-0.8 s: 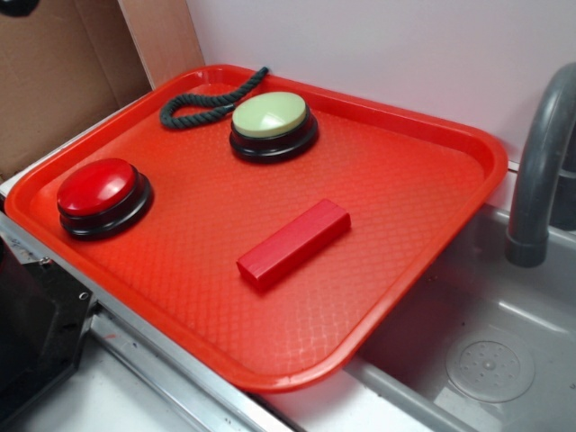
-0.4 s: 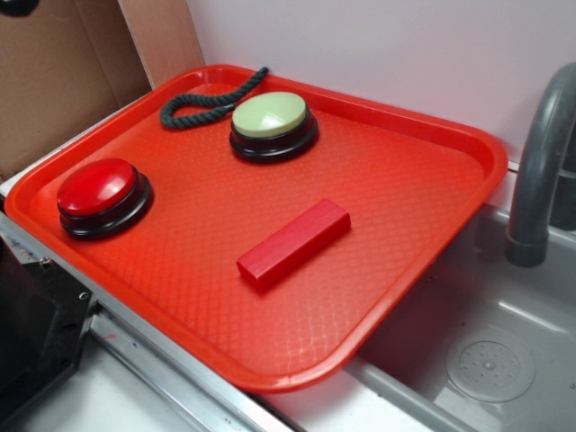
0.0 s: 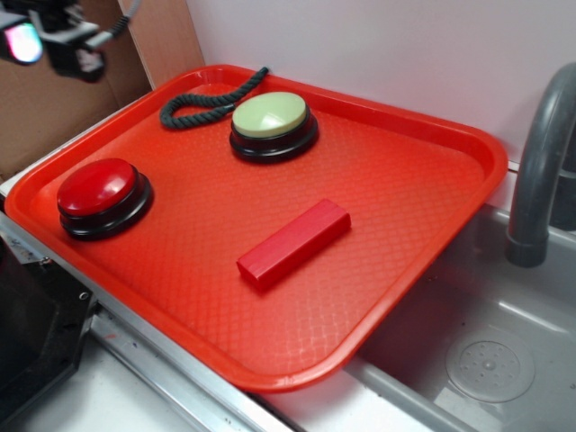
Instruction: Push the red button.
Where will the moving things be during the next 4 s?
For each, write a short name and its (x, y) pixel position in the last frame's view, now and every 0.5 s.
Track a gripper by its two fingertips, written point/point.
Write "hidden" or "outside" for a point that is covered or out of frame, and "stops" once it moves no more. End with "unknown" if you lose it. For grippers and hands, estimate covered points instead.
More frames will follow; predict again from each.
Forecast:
robot's right gripper: (42, 59)/(91, 73) (71, 138)/(110, 161) (94, 161)/(131, 186) (98, 163)/(134, 186) (60, 127)/(99, 145) (53, 105)/(94, 123) (49, 90)/(92, 109) (46, 81)/(89, 97) (41, 67)/(85, 84)

